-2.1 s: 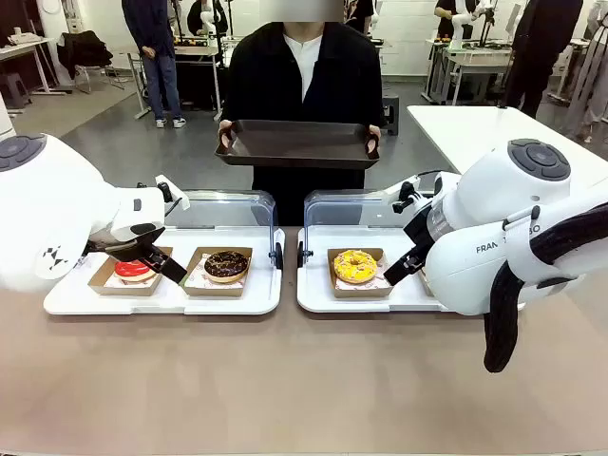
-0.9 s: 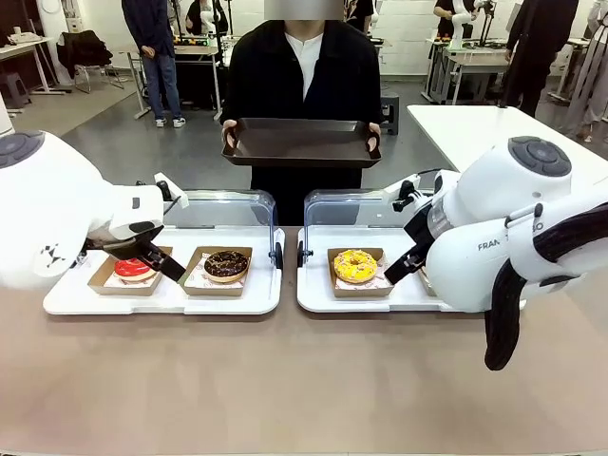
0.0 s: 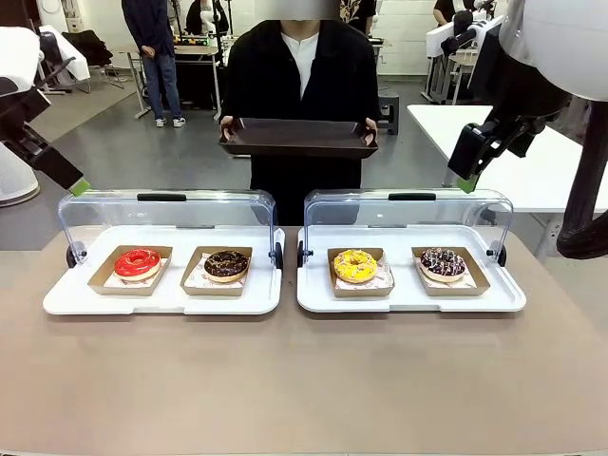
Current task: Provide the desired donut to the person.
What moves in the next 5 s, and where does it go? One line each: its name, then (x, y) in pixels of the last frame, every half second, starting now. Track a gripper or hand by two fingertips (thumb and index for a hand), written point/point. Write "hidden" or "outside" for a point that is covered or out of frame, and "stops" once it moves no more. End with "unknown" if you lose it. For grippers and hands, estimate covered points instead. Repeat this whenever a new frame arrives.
hand on the left: (232, 119)/(228, 140) (234, 121)/(228, 141) (234, 122)/(228, 142) (235, 121)/(229, 141) (235, 123)/(230, 142) (228, 106)/(222, 120) (222, 89)/(214, 97) (216, 89)/(211, 96) (211, 158)/(224, 180) (206, 157)/(220, 178) (203, 155)/(218, 175)
robot's left gripper: (82, 191)/(44, 159) (88, 199)/(51, 169) (59, 160)/(54, 154) outside/(21, 127) outside/(15, 132) outside/(24, 139) outside/(23, 138) outside/(17, 135) stops
robot's right gripper: (513, 156)/(463, 188) (503, 163)/(455, 193) (537, 140)/(507, 139) (559, 123)/(581, 114) (560, 136)/(572, 134) (572, 127)/(580, 127) (573, 132)/(581, 133) stops

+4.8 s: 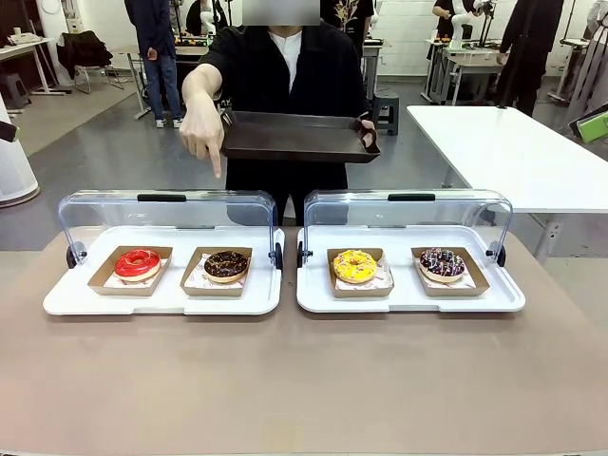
robot's left gripper: outside/(16, 136) outside/(16, 136) outside/(18, 136) (55, 157)/(75, 144) (134, 237)/(148, 217) (167, 282)/(181, 256) (170, 282)/(184, 256) (171, 286)/(185, 261) (181, 293)/(195, 267) (185, 289)/(198, 263) (186, 294)/(198, 267)

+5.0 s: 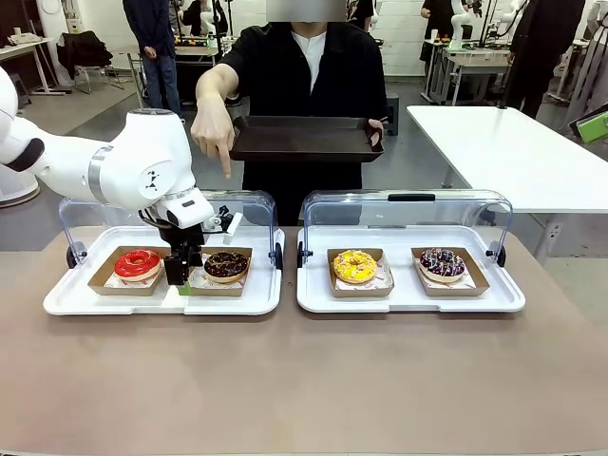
chocolate donut in cardboard box: (218, 271) (218, 271) (218, 271) (220, 269) (221, 267) (221, 267) (218, 243) (227, 177) (231, 161) stops
dark serving tray with handles: (307, 139) (307, 139) (306, 137) (307, 136) (306, 137) (305, 137) (306, 138) (307, 139) (306, 143) (305, 146) (298, 151)
hand on the left: (213, 157)/(228, 178) (213, 157)/(228, 178) (213, 157)/(228, 178) (211, 157)/(227, 177) (210, 156)/(225, 176) (211, 154)/(226, 175) (211, 147)/(225, 166) (212, 134)/(229, 144) (232, 125)/(228, 143) (237, 129)/(230, 146) (228, 131)/(220, 148)
robot's left gripper: (186, 294)/(198, 267) (189, 297)/(200, 274) (191, 296)/(198, 280) (194, 291)/(195, 288) (194, 288)/(194, 287) (194, 285)/(194, 284) (181, 255)/(181, 255) (190, 185)/(190, 185) (193, 174)/(193, 173) stops

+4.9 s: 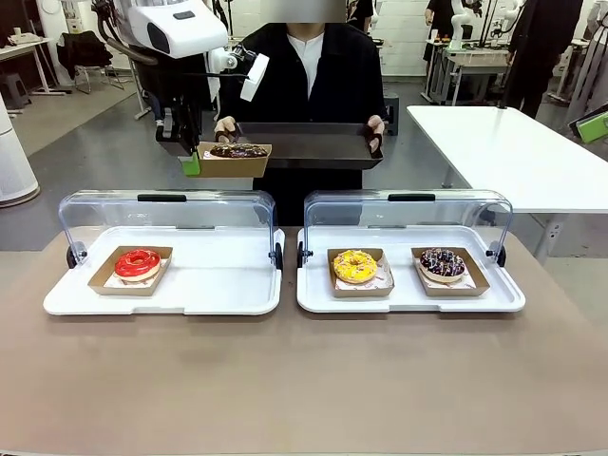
chocolate donut in cardboard box: (232, 160) (232, 160) (234, 146) (237, 128) (235, 125) (228, 143) (227, 158) (234, 162) stops
dark serving tray with handles: (300, 146) (290, 168) (288, 173) (288, 175) stops
hand on the left: (233, 128)/(224, 144) (211, 142)/(202, 163) (206, 147)/(198, 168) stops
hand on the right: (371, 124)/(372, 150) (372, 143)/(377, 164) (372, 145)/(379, 169) (372, 144)/(381, 172) (373, 143)/(382, 174) stops
robot's left gripper: (194, 171)/(194, 171) (194, 171)/(194, 171) (194, 171)/(194, 171) (199, 159)/(199, 158) (204, 126)/(204, 126) (194, 150)/(194, 149) (195, 168)/(195, 167) (203, 172)/(203, 172) (202, 177)/(211, 160) (202, 171)/(211, 155) (198, 171)/(210, 150)

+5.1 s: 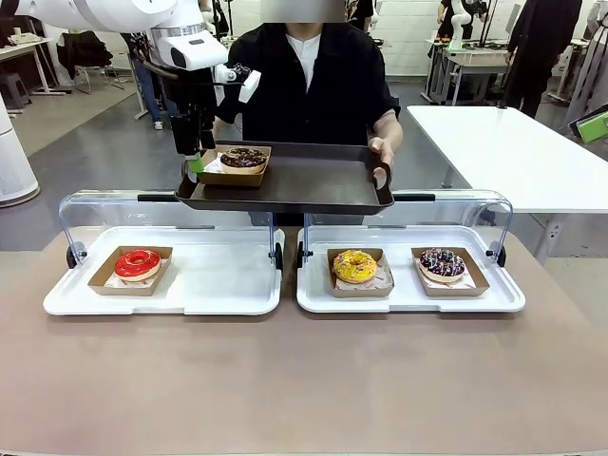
chocolate donut in cardboard box: (236, 165) (235, 164) (232, 161) (232, 164) (231, 156) (240, 144) (252, 147) (254, 147) (253, 146) (251, 143) (248, 136)
dark serving tray with handles: (286, 178) (286, 176) (283, 172) (283, 175) (281, 167) (287, 155) (296, 155) (296, 154) (293, 154) (291, 151) (289, 144)
hand on the left: (205, 148)/(197, 171) (203, 146)/(195, 169) (198, 146)/(192, 167) (198, 150)/(193, 173) (197, 143)/(192, 163) (210, 132)/(203, 153) (223, 136)/(220, 157) (225, 138)/(223, 157) (224, 139)/(223, 156) (222, 135)/(221, 154) (220, 128)/(218, 148)
hand on the right: (371, 145)/(378, 177) (370, 144)/(375, 173) (368, 141)/(372, 168) (367, 142)/(371, 171) (363, 138)/(369, 164) (362, 129)/(369, 151) (361, 136)/(369, 154) (360, 141)/(368, 155) (358, 146)/(367, 156) (359, 138)/(365, 152) (378, 127)/(381, 147)
robot's left gripper: (198, 171)/(210, 150) (196, 166)/(209, 145) (165, 151)/(184, 125) (141, 167)/(161, 139) (144, 165)/(164, 136) (106, 128)/(132, 105) (1, 57)/(36, 44) outside/(1, 65) outside/(5, 109) outside/(7, 122) outside/(9, 124)

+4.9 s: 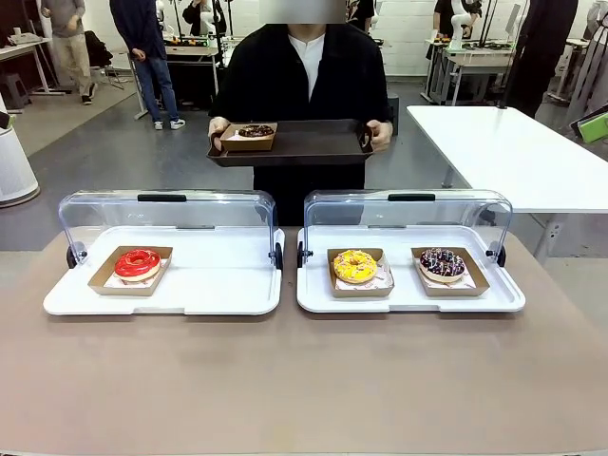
chocolate donut in cardboard box: (249, 136) (246, 135) (243, 135) (236, 131) (230, 131) (233, 132) (236, 134) (240, 133) stops
dark serving tray with handles: (290, 143) (287, 144) (283, 145) (276, 141) (272, 141) (274, 142) (277, 143) (282, 142) (287, 139) stops
hand on the left: (220, 128)/(219, 148) (217, 127)/(215, 147) (214, 126)/(211, 146) (207, 123)/(204, 143) (199, 120)/(198, 142) (203, 122)/(201, 144) (206, 124)/(204, 145) (210, 123)/(208, 143) (214, 121)/(212, 141) stops
hand on the right: (369, 124)/(371, 143) (413, 137)/(419, 160) (447, 148)/(454, 175) (444, 146)/(453, 174) (437, 145)/(447, 168) stops
robot's right gripper: (576, 132)/(583, 134) (576, 132)/(583, 134) (576, 132)/(583, 134) (576, 132)/(583, 134) (576, 132)/(583, 134) (576, 132)/(583, 134) (570, 125)/(578, 133) (548, 149)/(571, 166) (516, 206)/(537, 237) (511, 240)/(526, 271) (494, 245)/(505, 273)

